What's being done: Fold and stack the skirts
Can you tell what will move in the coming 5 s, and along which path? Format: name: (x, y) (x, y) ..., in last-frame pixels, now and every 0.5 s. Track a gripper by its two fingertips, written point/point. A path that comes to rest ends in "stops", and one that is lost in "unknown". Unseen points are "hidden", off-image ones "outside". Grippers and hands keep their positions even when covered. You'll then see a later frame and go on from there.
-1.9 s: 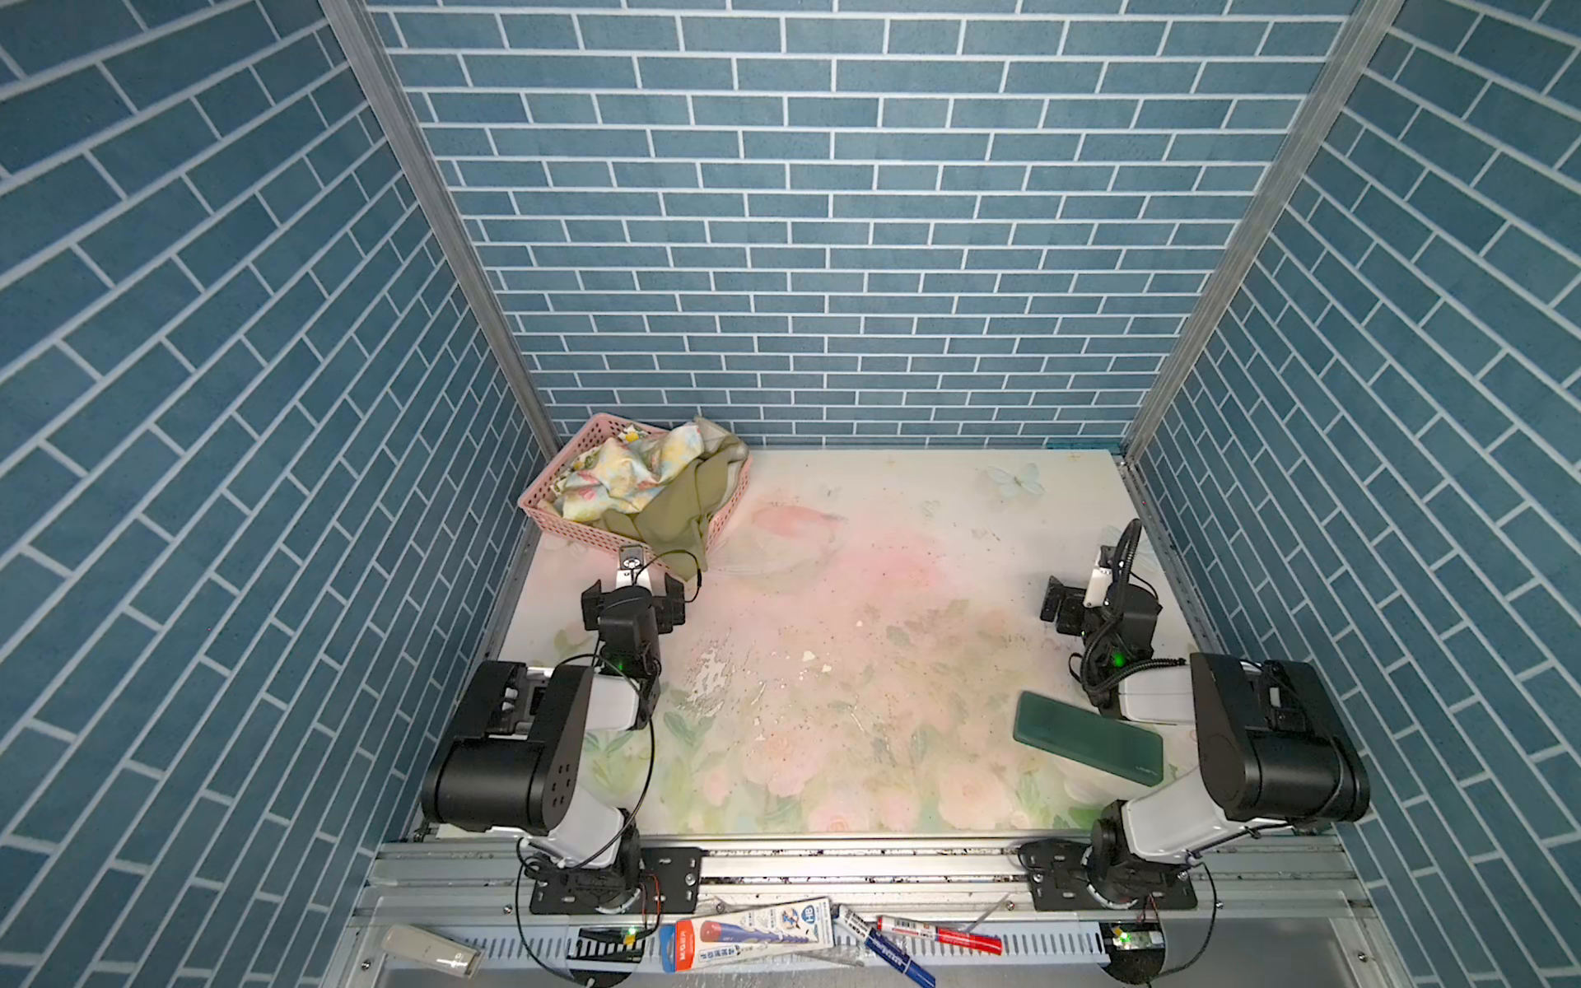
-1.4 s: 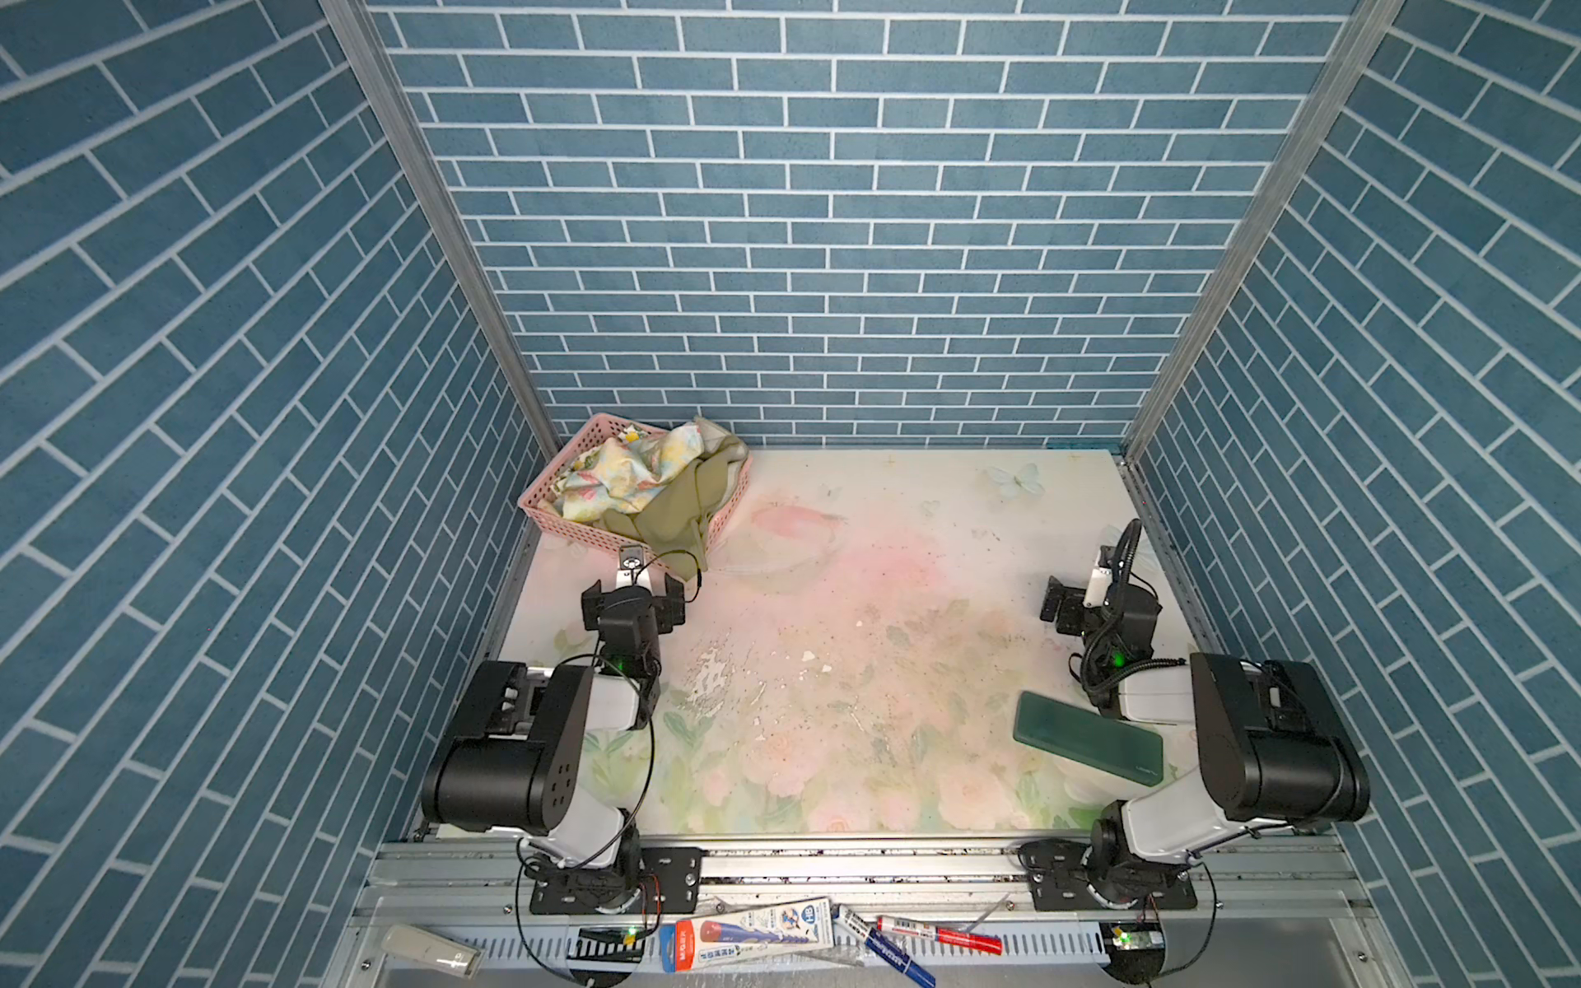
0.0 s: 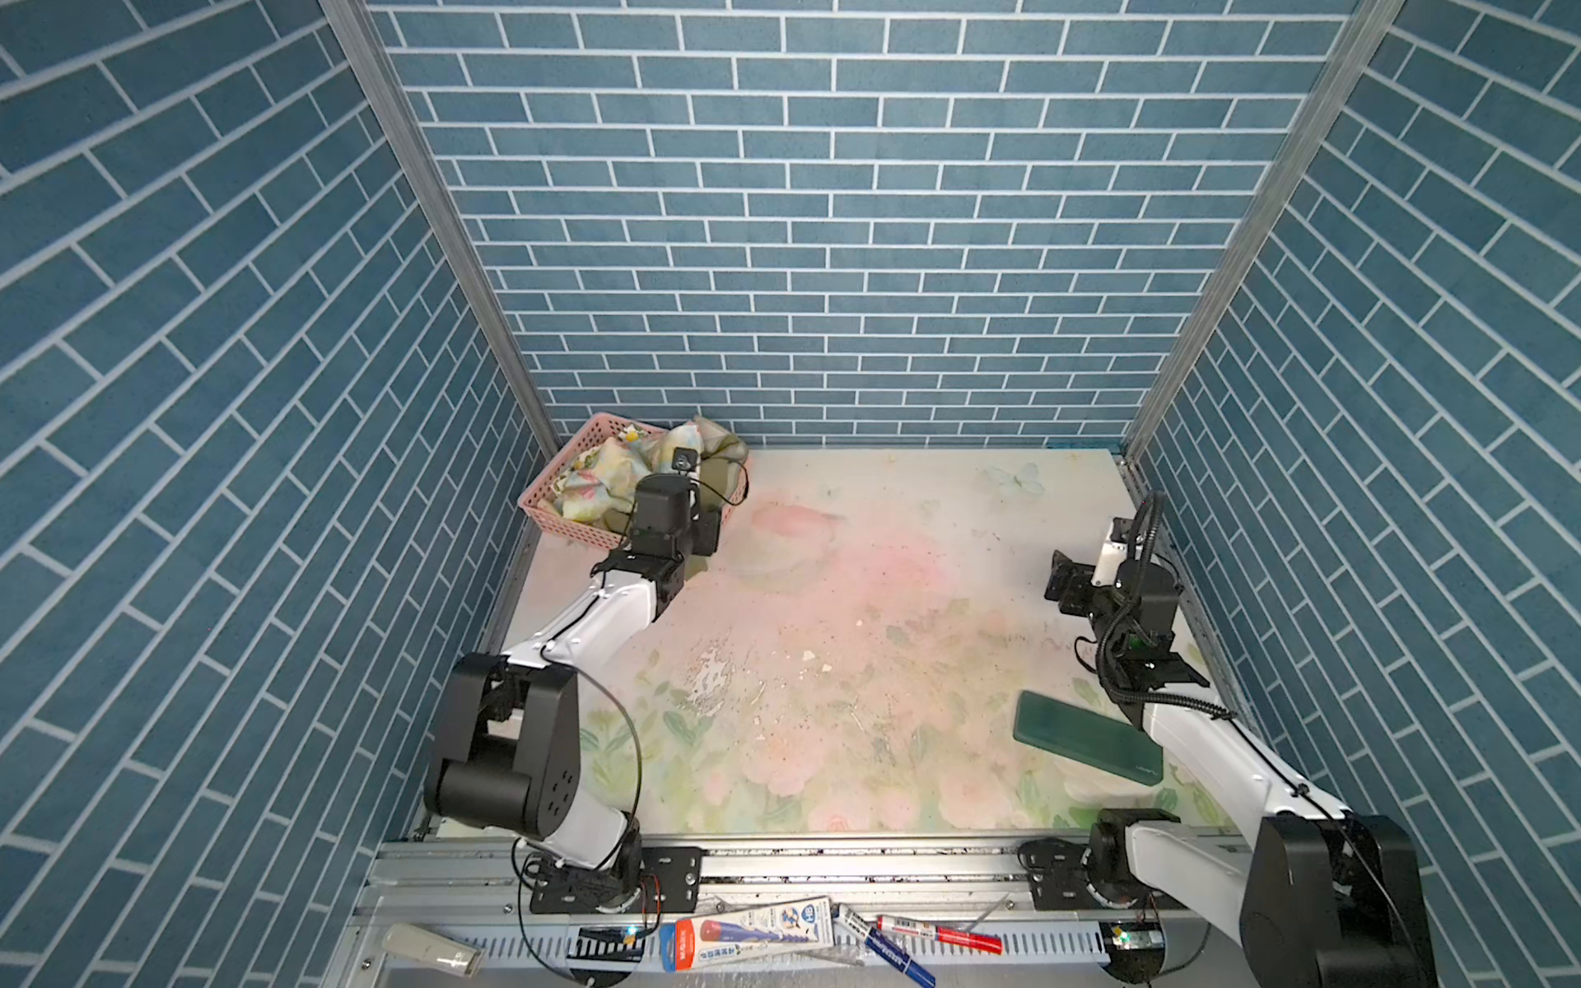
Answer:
pastel floral skirt: (627, 469) (627, 469) (625, 472) (623, 472) (626, 468) (630, 464) (635, 461) (701, 492) (806, 546) (880, 590) (892, 600)
robot's left gripper: (672, 506)/(712, 511) (709, 519)/(728, 525) (722, 506)/(728, 508) (711, 483)/(739, 489) (660, 435)/(711, 437) (600, 467)/(649, 452) (627, 456)/(628, 456) (614, 384)/(616, 383) (777, 382)/(780, 382) (794, 517)/(844, 520) (866, 617)/(900, 654)
robot's right gripper: (1056, 555)/(1113, 564) (1029, 558)/(1084, 560) (1023, 559)/(1078, 559) (1014, 553)/(1069, 551) (1005, 539)/(1061, 537) (904, 557)/(954, 536) (891, 561)/(941, 536) (909, 538)/(965, 523) (1022, 504)/(1078, 518) (1027, 538)/(1081, 553) (1041, 553)/(1083, 575)

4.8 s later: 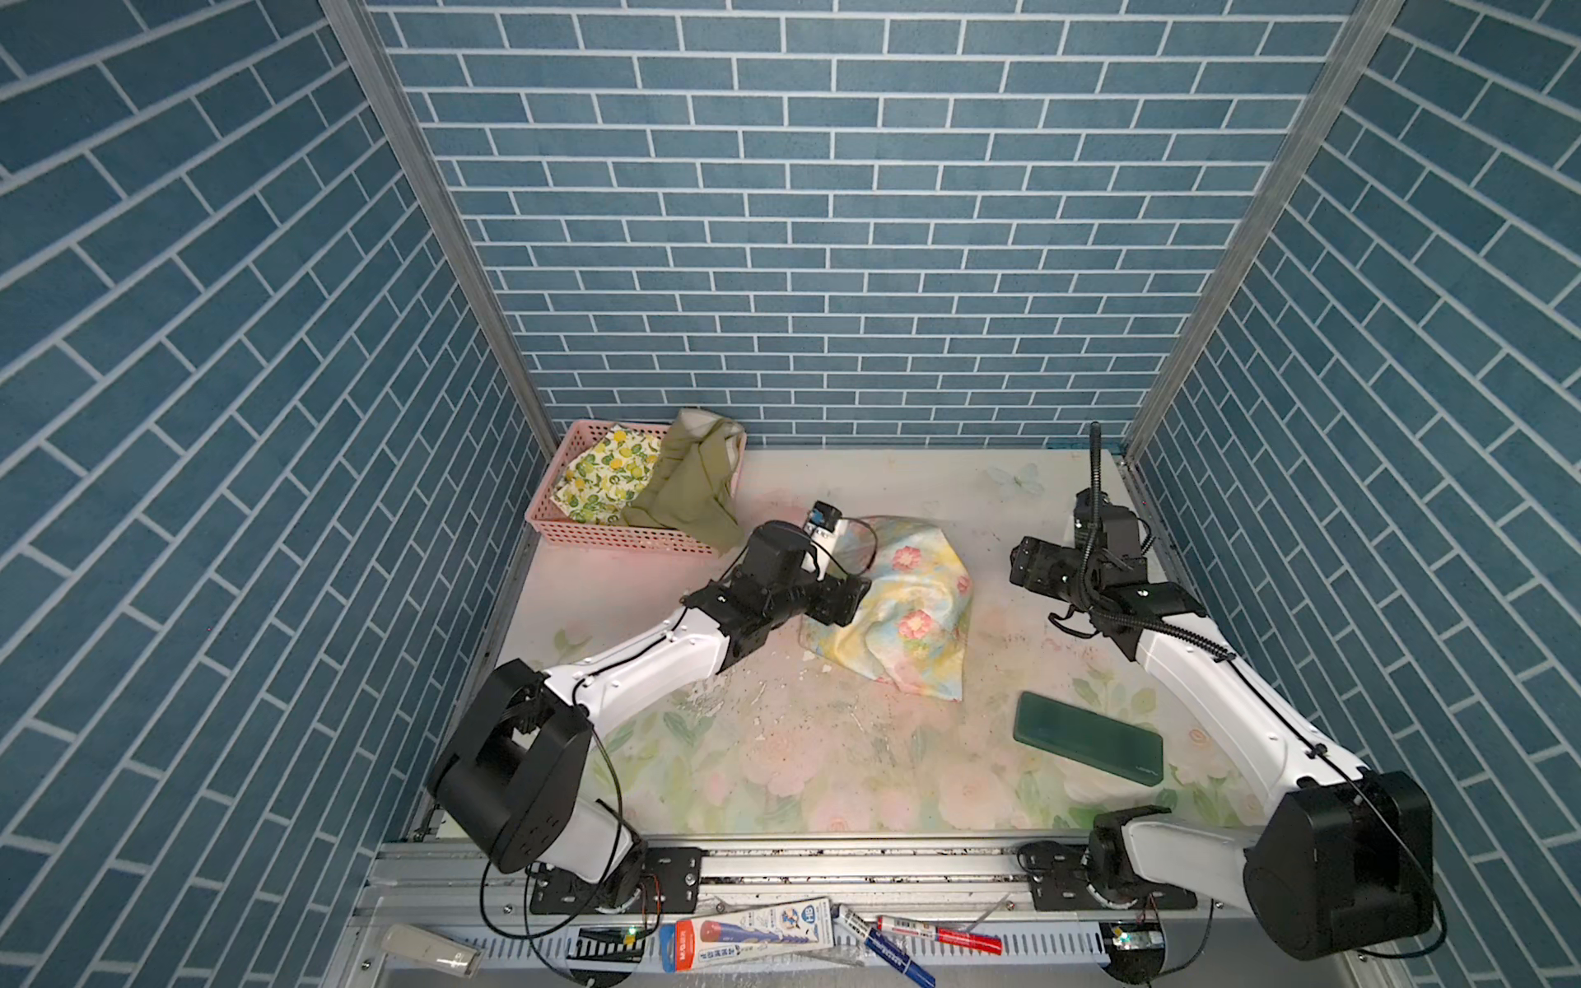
pastel floral skirt: (897, 608) (884, 588) (884, 588) (884, 588) (879, 591) (874, 590) (869, 588) (882, 584) (908, 576) (929, 574) (927, 589)
robot's left gripper: (828, 565)/(871, 586) (930, 661)/(951, 710) (949, 684)/(958, 723) (953, 683)/(953, 684) (884, 554)/(884, 554) (805, 534)/(805, 534) (781, 529)/(781, 529) (779, 528)/(779, 528) (768, 497)/(768, 497) (811, 432)/(811, 432) (796, 445)/(839, 455)
robot's right gripper: (1016, 553)/(1065, 569) (1062, 554)/(1098, 581) (1061, 562)/(1095, 589) (1064, 563)/(1099, 589) (1015, 569)/(1052, 587) (959, 588)/(995, 600) (941, 598)/(978, 608) (931, 610)/(933, 611) (978, 545)/(978, 545) (1062, 470)/(1063, 470) (1017, 461)/(1053, 489)

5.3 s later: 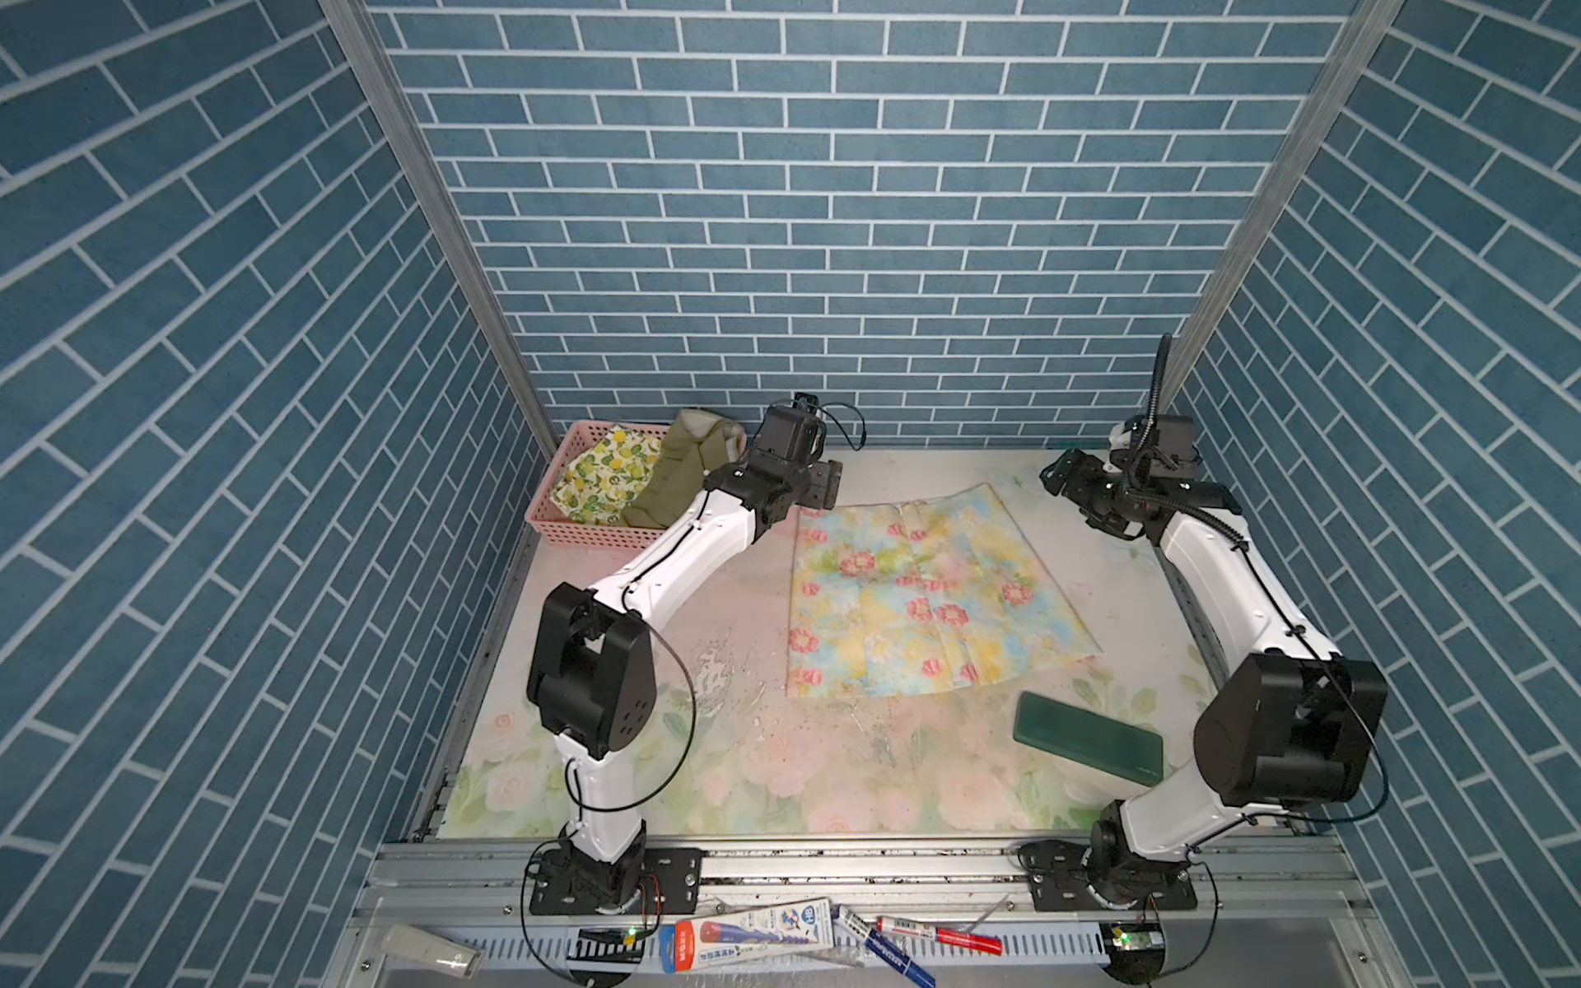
pastel floral skirt: (926, 598) (926, 598) (926, 598) (922, 598) (902, 600) (882, 602) (872, 601) (867, 598) (883, 598) (912, 592) (921, 584)
robot's left gripper: (784, 465)/(832, 475) (784, 568)/(830, 581) (785, 600)/(828, 610) (784, 594)/(827, 601) (791, 594)/(831, 598) (787, 589)/(820, 591) (769, 642)/(778, 642) (772, 643)/(779, 643) (821, 650)/(825, 650) (893, 647)/(913, 651) (870, 637)/(912, 648)
robot's right gripper: (1045, 476)/(1086, 504) (1076, 570)/(1113, 600) (1067, 600)/(1103, 625) (1055, 616)/(1078, 630) (1044, 599)/(1045, 599) (962, 551)/(962, 551) (876, 588)/(877, 588) (825, 596)/(857, 591) (935, 542)/(972, 550) (985, 546)/(1025, 559) (992, 558)/(1033, 570)

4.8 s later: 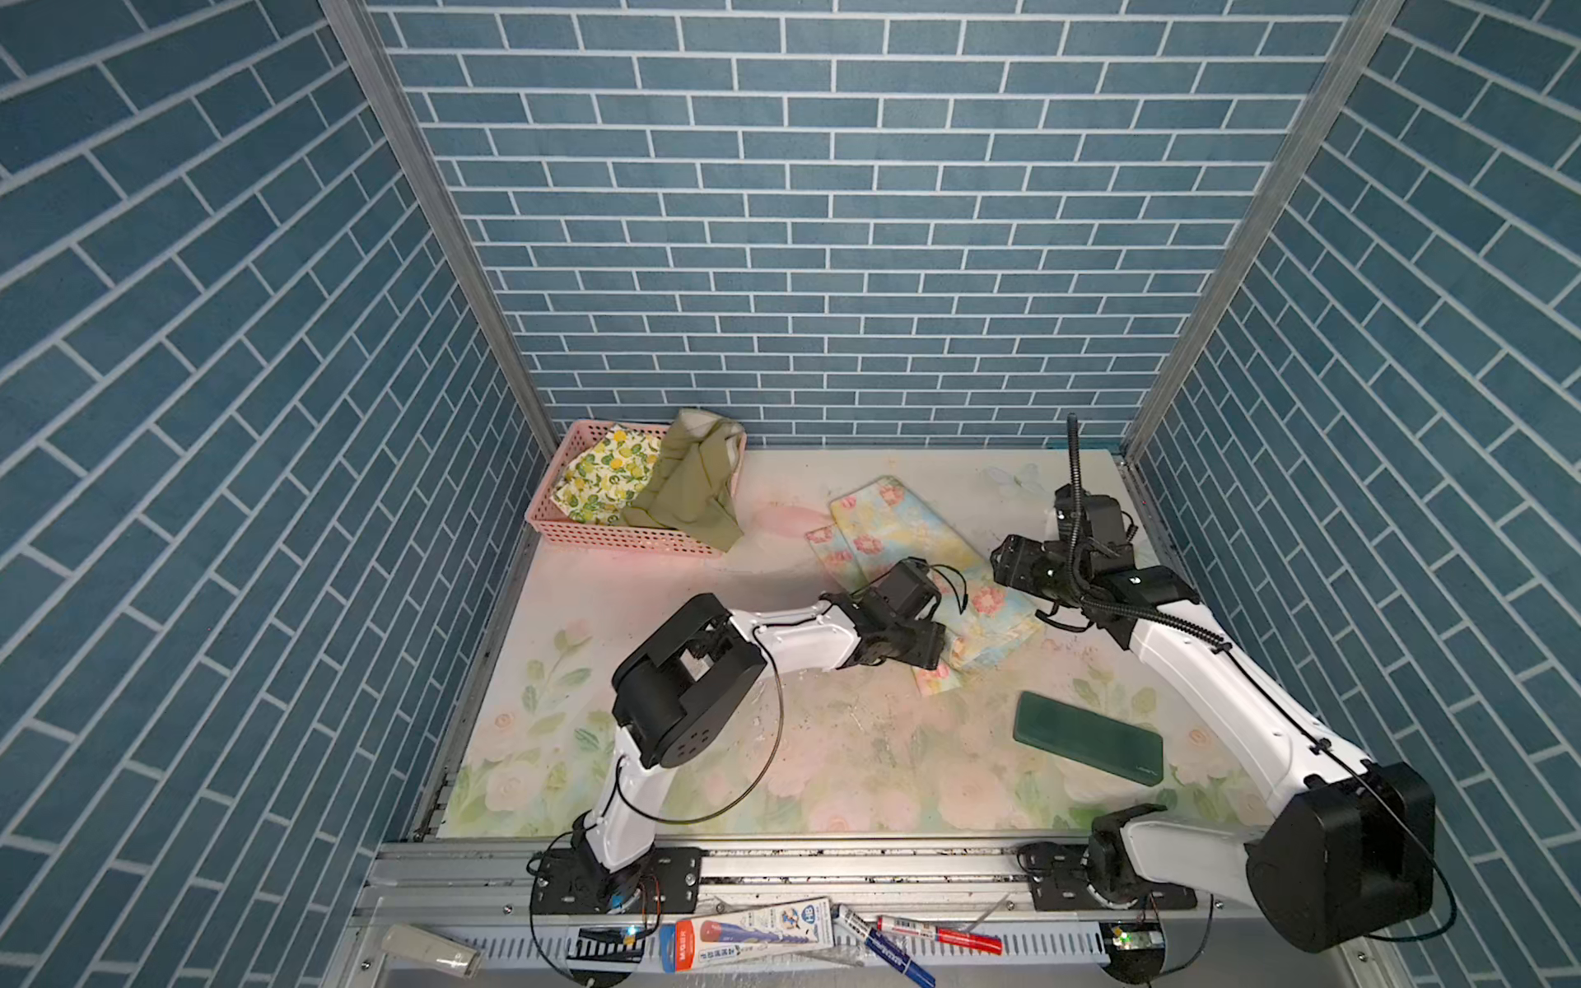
robot's left gripper: (902, 635)/(941, 646) (814, 604)/(854, 606) (763, 571)/(804, 569) (743, 594)/(784, 590) (745, 588)/(785, 584) stops
robot's right gripper: (994, 556)/(1036, 570) (939, 583)/(978, 585) (864, 552)/(894, 546) (842, 551)/(869, 544) (858, 538)/(859, 538) (894, 517)/(895, 518) (901, 518)/(902, 518) (936, 515)/(937, 515) (905, 525)/(906, 525) (874, 533)/(874, 533) (852, 552)/(852, 552)

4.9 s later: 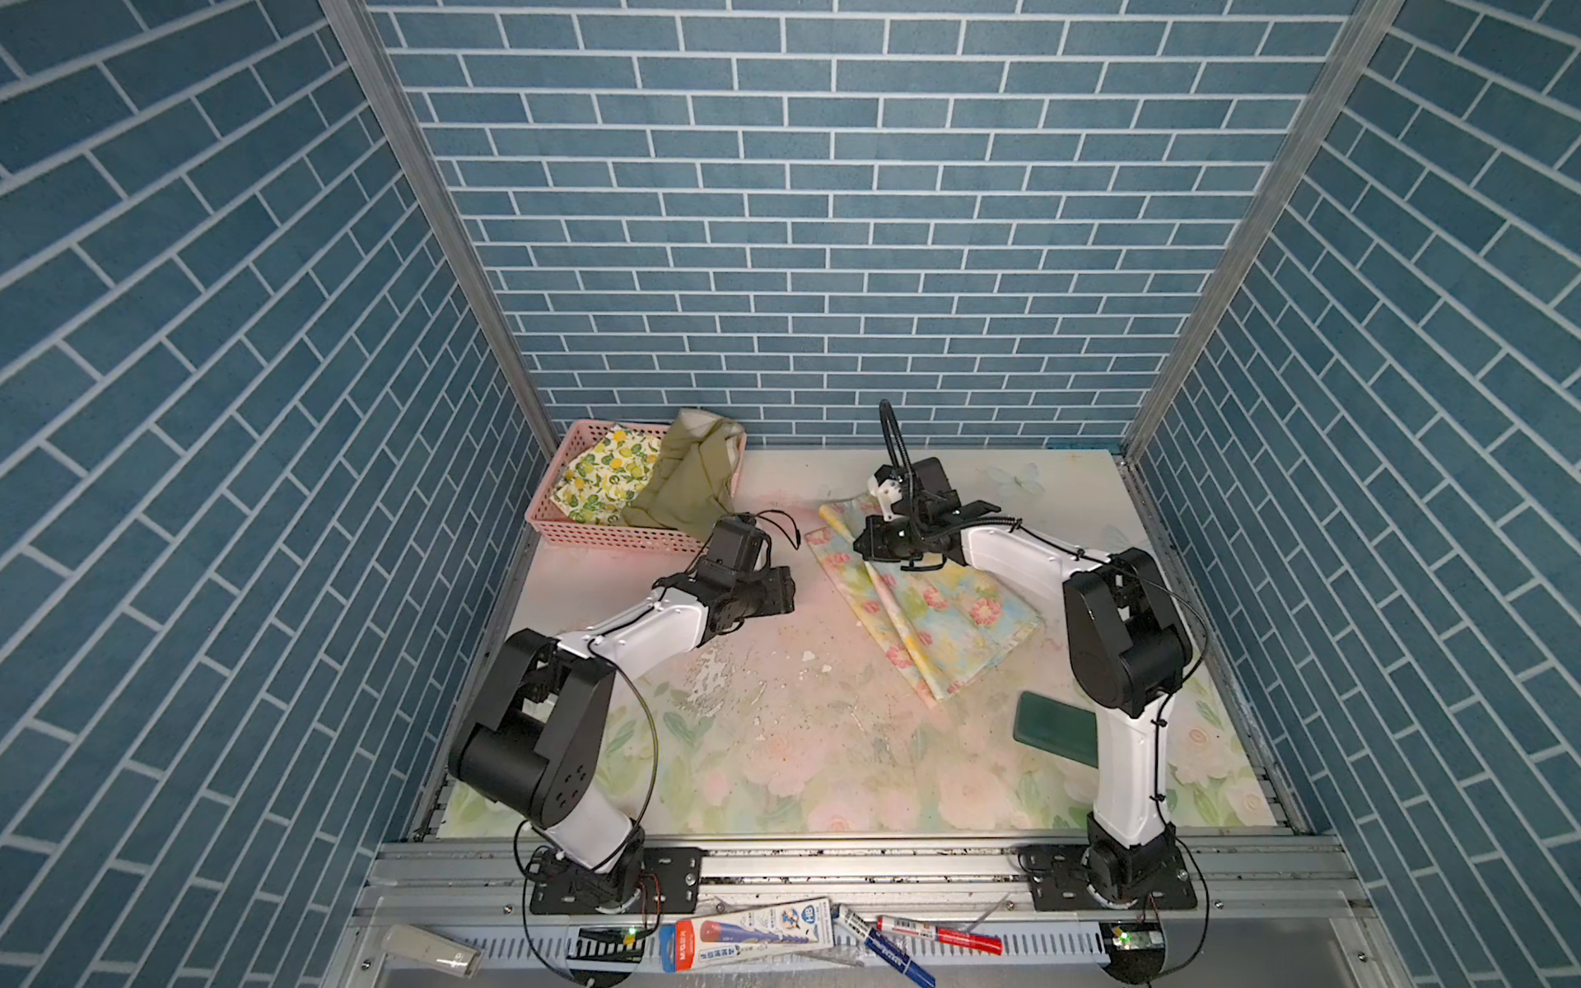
robot's left gripper: (756, 592)/(794, 587) (758, 592)/(796, 587) (796, 571)/(841, 571) (807, 565)/(849, 563) (822, 555)/(824, 555) (806, 612)/(807, 612) (796, 640)/(849, 628) (757, 609)/(813, 606) (791, 609)/(817, 608) (788, 636)/(798, 636) (756, 630)/(802, 626)
robot's right gripper: (853, 547)/(854, 547) (843, 559)/(866, 562) (929, 548)/(957, 558) (959, 556)/(988, 570) (975, 552)/(1004, 567) (978, 584)/(1009, 599) (1008, 586)/(1038, 605) (1002, 599)/(1033, 617) (996, 609)/(1023, 626) (977, 587)/(996, 598) (971, 579)/(999, 590)

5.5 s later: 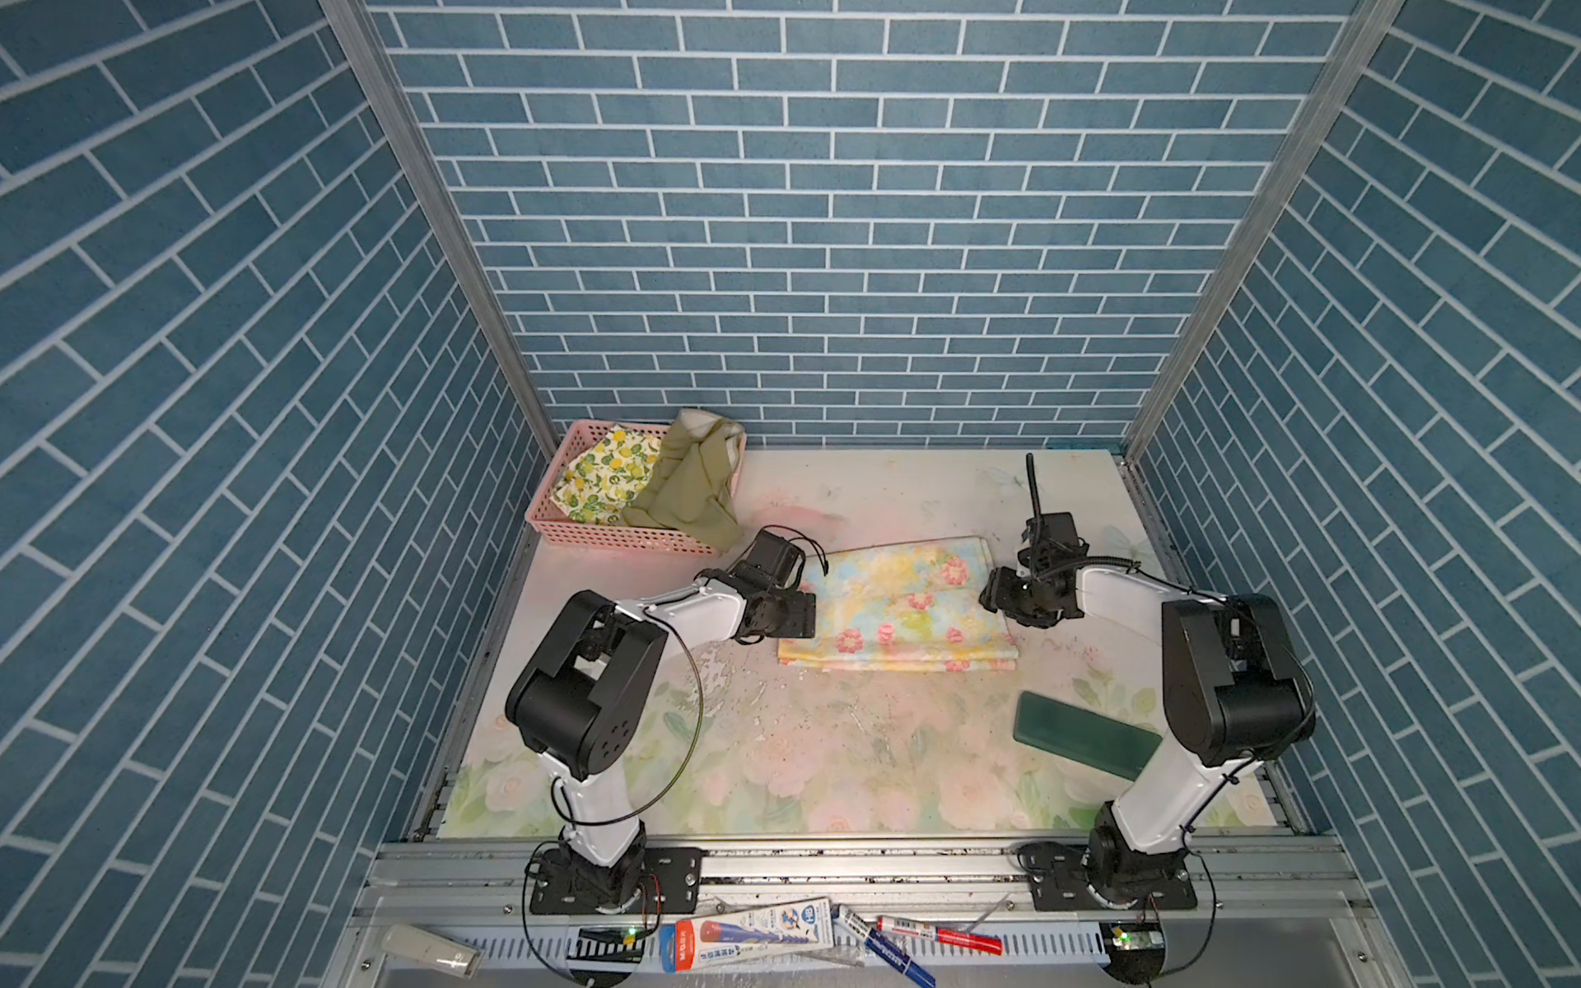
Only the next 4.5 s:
pastel floral skirt: (899, 608) (904, 606) (895, 604) (880, 601) (871, 598) (865, 598) (853, 612) stops
robot's left gripper: (768, 620)/(812, 620) (801, 610)/(802, 610) (793, 598)/(794, 598) (788, 564)/(789, 564) (826, 551)/(827, 551) (811, 568)/(812, 568) (756, 617)/(757, 617) (700, 669)/(738, 660) (722, 646)/(757, 633) (746, 633)/(747, 633)
robot's right gripper: (981, 599)/(1011, 610) (978, 596)/(1006, 606) (973, 594)/(1000, 604) (950, 600)/(970, 607) (928, 599)/(943, 605) (925, 602)/(939, 607) (951, 626)/(969, 630) (947, 625)/(974, 629) (937, 617)/(965, 620) (921, 601)/(947, 604)

